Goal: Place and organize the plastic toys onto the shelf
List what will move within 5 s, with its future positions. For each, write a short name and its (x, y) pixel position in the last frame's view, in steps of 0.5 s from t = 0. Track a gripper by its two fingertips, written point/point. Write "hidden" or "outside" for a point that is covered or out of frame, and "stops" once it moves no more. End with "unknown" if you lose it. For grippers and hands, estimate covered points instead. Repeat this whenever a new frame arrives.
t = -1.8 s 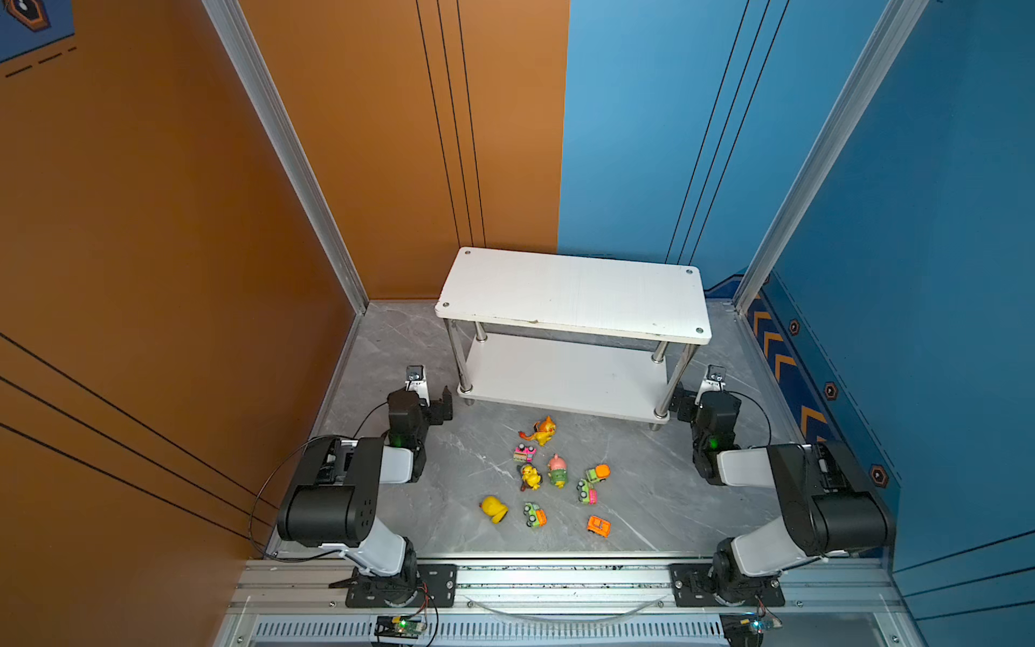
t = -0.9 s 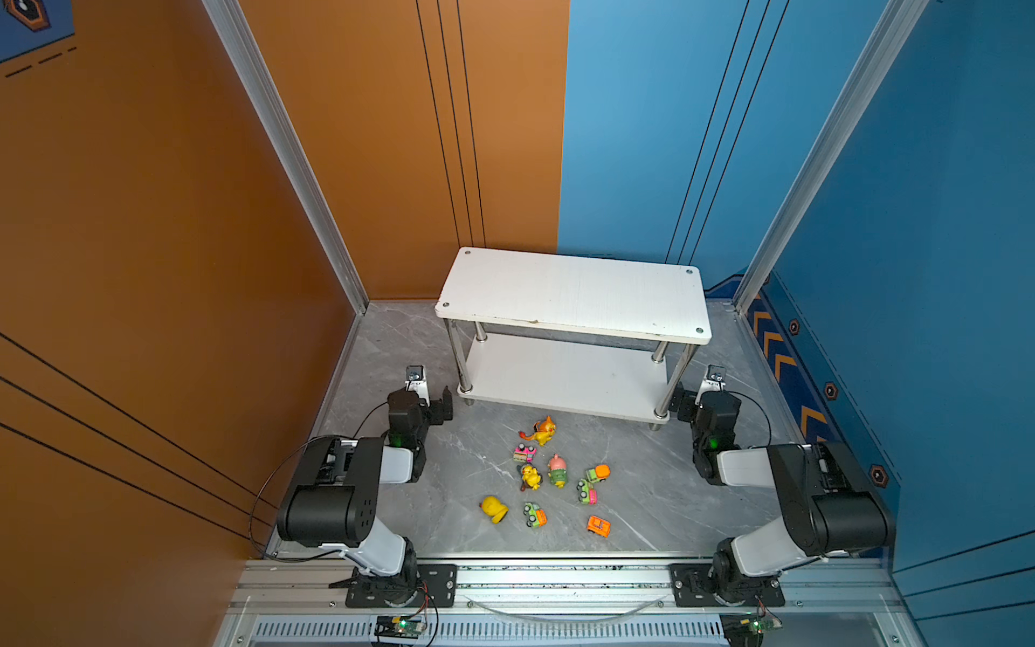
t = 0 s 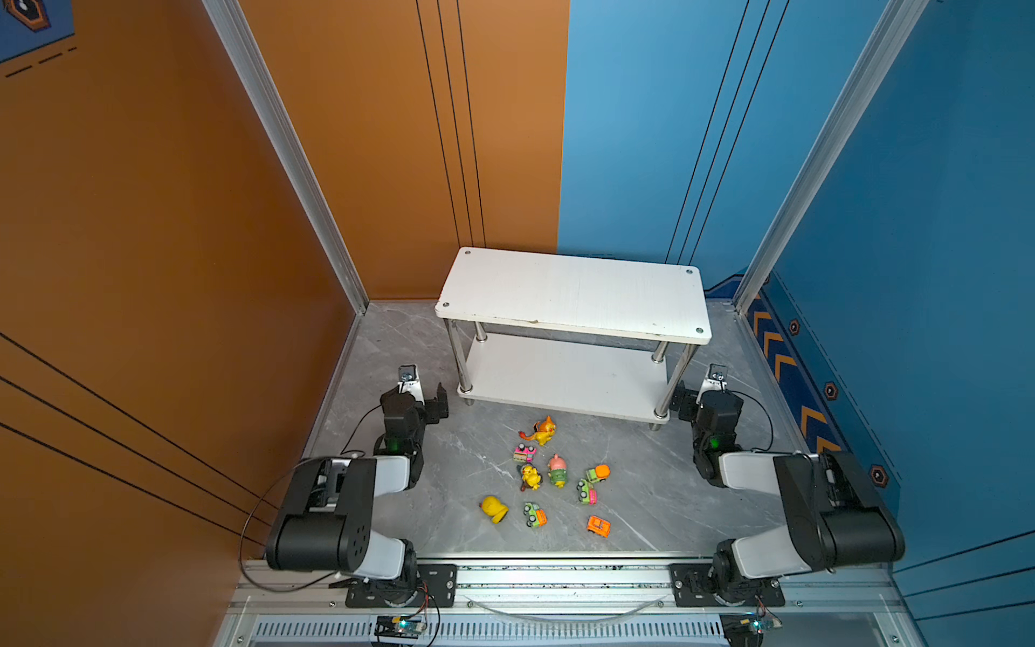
robot's left gripper: (401, 388)/(440, 386) (350, 399)/(386, 370) (411, 398)/(435, 387) (462, 398)/(482, 394) (485, 380)/(505, 379) (441, 370)/(473, 366) (428, 368)/(462, 361) (456, 365)/(489, 361) (464, 359)/(495, 356) (452, 378)/(484, 377) (453, 409)/(483, 408)
robot's right gripper: (682, 383)/(724, 391) (727, 393)/(771, 418) (675, 416)/(702, 420) (674, 390)/(695, 394) (666, 367)/(688, 372) (648, 396)/(682, 396) (653, 389)/(686, 390) (664, 358)/(693, 362) (656, 363)/(690, 367) (627, 422)/(655, 419) (565, 448)/(586, 441)

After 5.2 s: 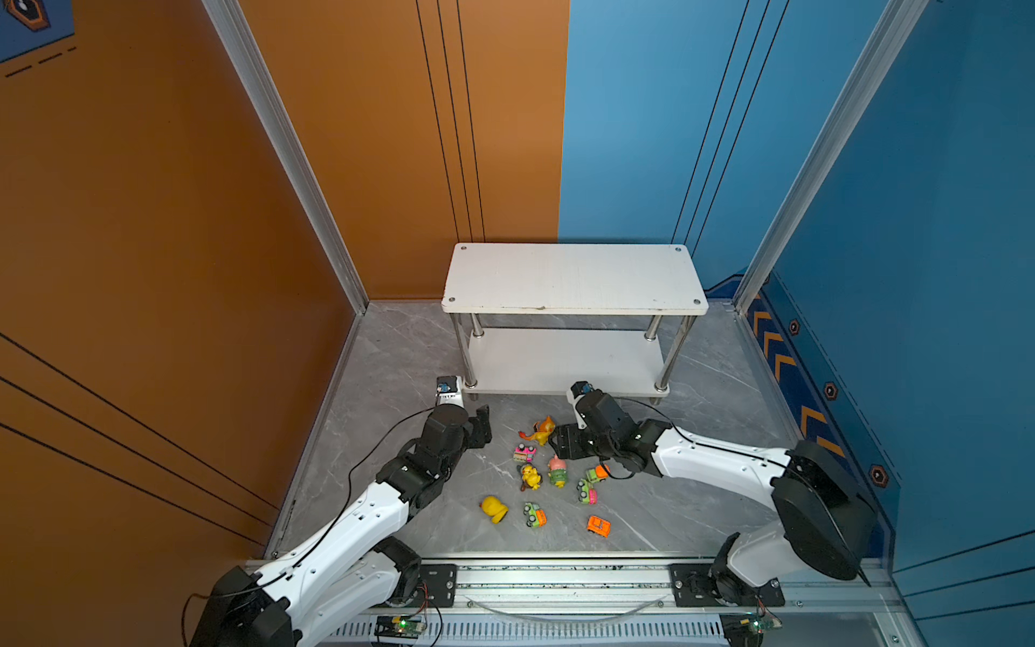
orange dragon figure: (540, 430) (540, 430) (539, 429) (537, 427) (534, 426) (542, 421) hidden hidden (617, 374) stops
robot's left gripper: (458, 410)/(488, 408) (468, 408)/(497, 408) (467, 404)/(497, 403) (470, 403)/(500, 402) (473, 404)/(502, 404) (476, 404)/(505, 404) (481, 402)/(510, 402) (480, 402)/(509, 403) (480, 401)/(509, 402) (477, 398)/(507, 398) (471, 394)/(501, 394)
robot's right gripper: (549, 440)/(575, 436) (535, 432)/(557, 434) (535, 425)/(552, 429) (530, 423)/(545, 426) (525, 426)/(537, 426) (554, 415)/(569, 412) (620, 377)/(636, 378) (614, 361)/(628, 364) (628, 364)/(642, 370) (623, 363)/(645, 375) (613, 361)/(634, 369)

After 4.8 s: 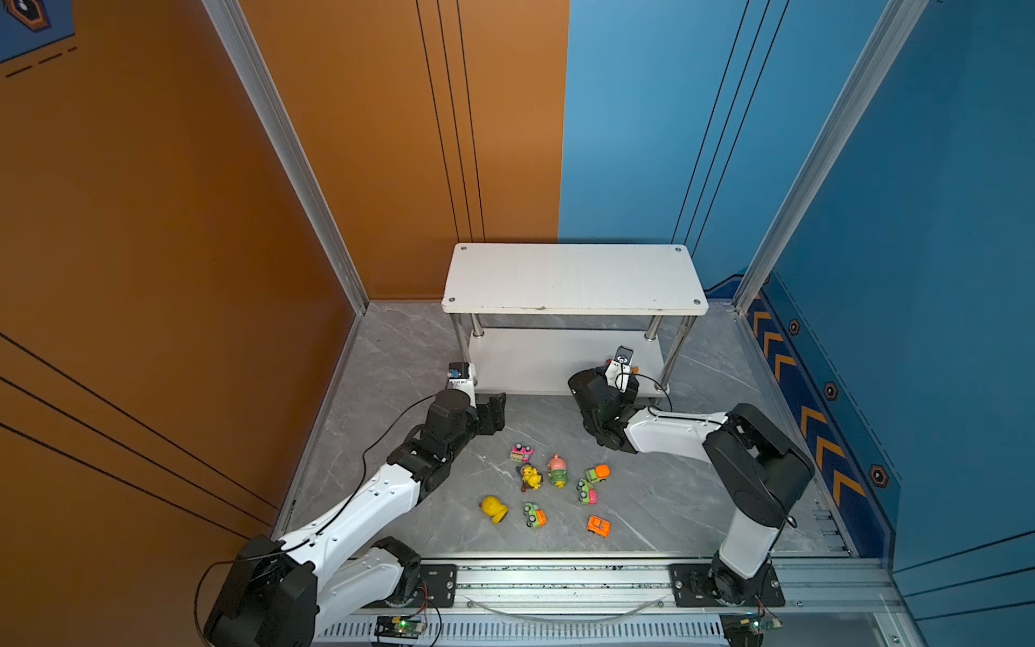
robot's left gripper: (473, 395)/(504, 396) (469, 394)/(500, 394) (468, 396)/(499, 396) (469, 398)/(500, 398) (468, 397)/(499, 397) (466, 398)/(497, 398) (467, 399)/(497, 399) (513, 388)/(541, 393) (592, 374)/(627, 388) (612, 363)/(643, 374) (620, 354)/(642, 362)
robot's right gripper: (610, 366)/(631, 374) (622, 372)/(640, 382) (620, 377)/(641, 395) (629, 361)/(644, 380) (624, 361)/(634, 380) (621, 361)/(627, 377) (621, 365)/(624, 371) (627, 385)/(630, 389) (652, 402)/(657, 407) (663, 408)/(668, 413) (669, 412)/(675, 418)

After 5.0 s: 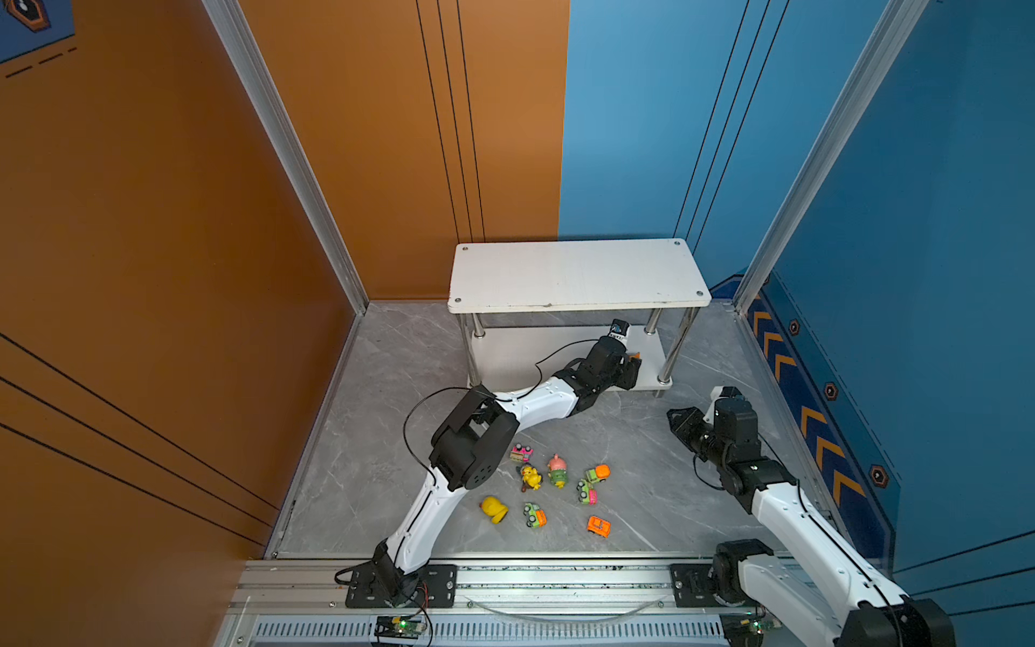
orange dragon figure: (629, 361) (632, 361) (632, 361) (634, 361) (632, 369) (628, 378) (631, 407) (635, 415) (637, 417) (637, 416) (627, 397)
robot's left gripper: (620, 354)/(642, 362) (625, 363)/(627, 364) (615, 354)/(633, 361) (626, 352)/(640, 357) (637, 349)/(637, 349) (624, 365)/(625, 365) (628, 392)/(629, 392) (631, 400)/(632, 401) (633, 402)/(634, 403) (626, 392)/(640, 404) (585, 383)/(607, 396)
robot's right gripper: (669, 412)/(675, 418) (667, 415)/(673, 421) (658, 416)/(664, 422) (656, 417)/(663, 423) (656, 418)/(662, 425) (653, 411)/(660, 418) (638, 396)/(649, 422) (637, 402)/(643, 427) (634, 403)/(637, 417) (632, 404)/(635, 417) (628, 379)/(641, 383)

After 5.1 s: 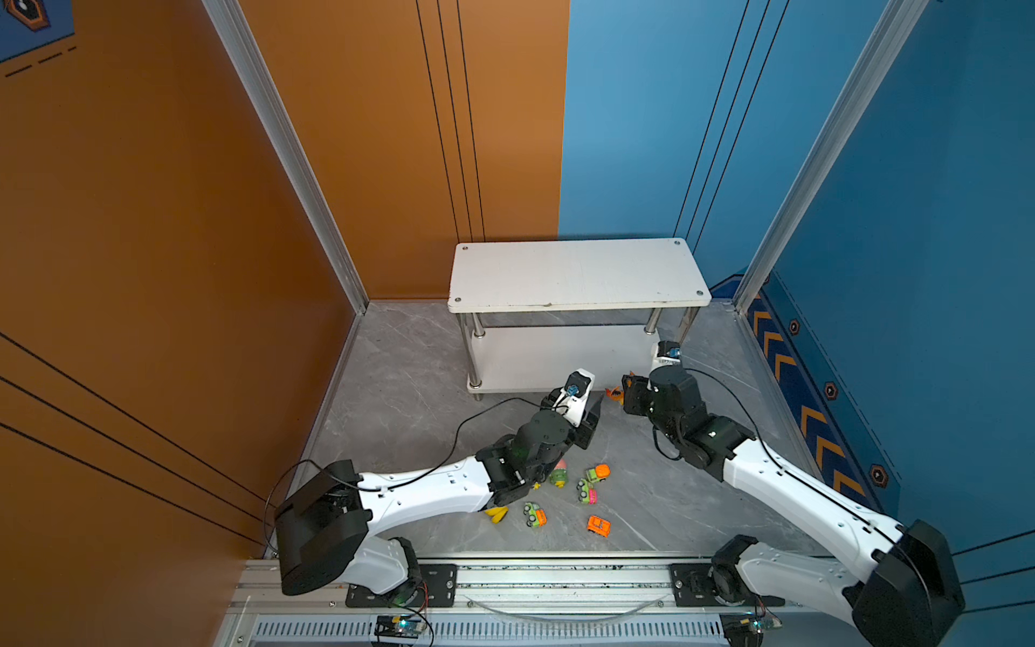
orange dragon figure: (626, 395) hidden hidden hidden hidden hidden hidden hidden (623, 356) stops
robot's left gripper: (580, 384)/(602, 396) (552, 389)/(575, 399) (543, 390)/(565, 399) (540, 390)/(563, 399) (539, 390)/(563, 400) (539, 390)/(563, 399) (537, 389)/(561, 398) (533, 387)/(559, 396) (520, 396)/(544, 404) (518, 422)/(542, 431) (512, 444)/(522, 446)
robot's right gripper: (625, 378)/(640, 381) (631, 367)/(646, 368) (620, 351)/(635, 352) (616, 343)/(630, 344) (618, 345)/(632, 346) (620, 348)/(634, 350) (619, 354)/(637, 356) (617, 349)/(641, 352) (631, 372)/(655, 375) (610, 447)/(643, 446) (570, 472)/(593, 464)

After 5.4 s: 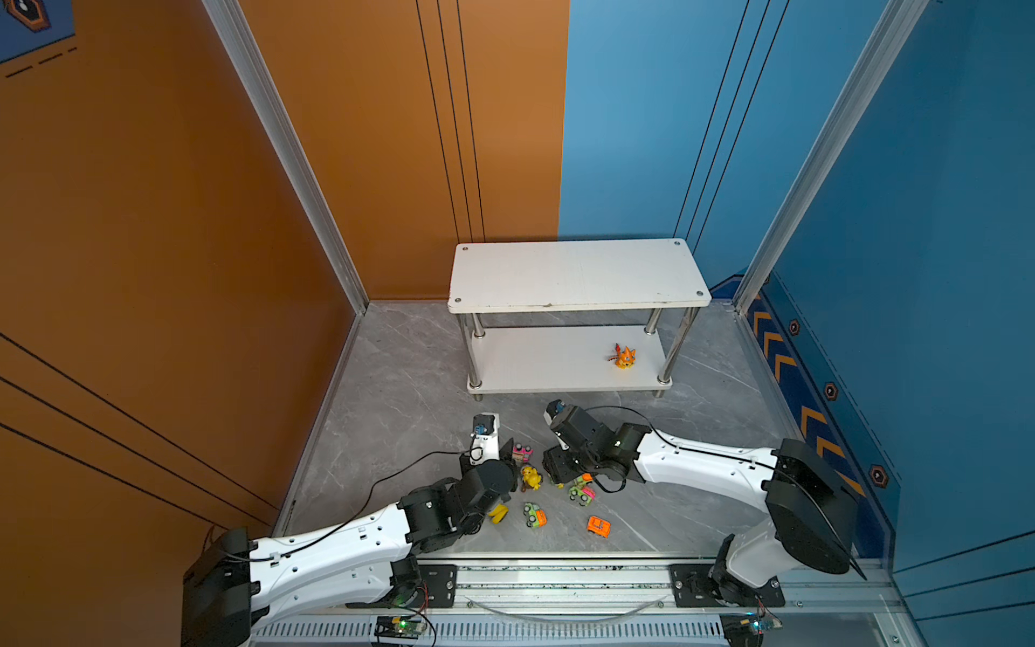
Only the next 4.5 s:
pink figure with green base: (558, 471) hidden (553, 458) (552, 461) (550, 454) (547, 431) (544, 409) stops
robot's left gripper: (499, 439)/(512, 441) (491, 438)/(509, 440) (492, 437)/(517, 440) (482, 431)/(510, 432) (484, 432)/(512, 433) (497, 417)/(529, 419) (539, 400)/(555, 406) (549, 396)/(553, 401) stops
robot's right gripper: (545, 465)/(567, 454) (550, 467)/(565, 460) (549, 456)/(567, 447) (545, 471)/(563, 454) (547, 466)/(558, 455) (548, 426)/(556, 422) (548, 419)/(550, 413) (547, 421)/(547, 415) (546, 419)/(546, 412) (576, 406)/(584, 394)

